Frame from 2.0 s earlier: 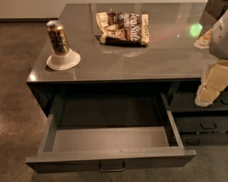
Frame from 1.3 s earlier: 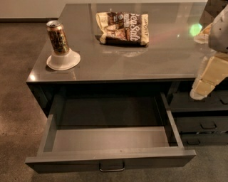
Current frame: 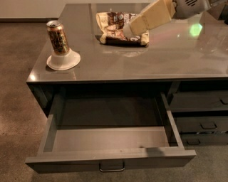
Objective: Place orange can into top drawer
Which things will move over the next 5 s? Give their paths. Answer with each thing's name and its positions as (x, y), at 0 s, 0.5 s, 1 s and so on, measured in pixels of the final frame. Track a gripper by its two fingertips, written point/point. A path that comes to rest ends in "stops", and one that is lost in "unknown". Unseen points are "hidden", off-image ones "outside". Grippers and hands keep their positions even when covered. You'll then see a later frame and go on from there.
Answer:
orange can: (58, 38) (58, 38) (58, 38) (58, 38) (58, 38) (58, 38) (58, 38) (57, 37) (66, 37) (76, 38) (90, 42)
robot gripper: (125, 33)/(142, 14) (122, 34)/(137, 16) (97, 46)/(110, 30) (69, 54)/(81, 38) (47, 48)/(58, 34) (39, 39)/(51, 28) (33, 37)/(48, 27) (40, 36)/(50, 29) (50, 34)/(60, 28) (63, 35)/(71, 28) (77, 41)/(86, 31)

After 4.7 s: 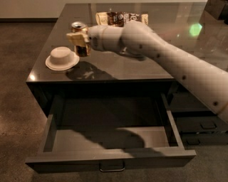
orange can: (81, 39) (95, 43) (109, 49) (118, 60) (120, 77) (114, 93) (106, 106) (99, 115) (96, 116) (93, 118) (90, 120)
robot gripper: (67, 37)/(76, 29) (82, 42)/(91, 32) (96, 52)/(105, 37) (106, 65)/(114, 47) (110, 84)/(115, 65) (105, 101)/(108, 81) (96, 114)/(100, 94) (88, 122)/(94, 103) (85, 121)/(92, 105) (82, 123)/(90, 107) (79, 124)/(86, 108)

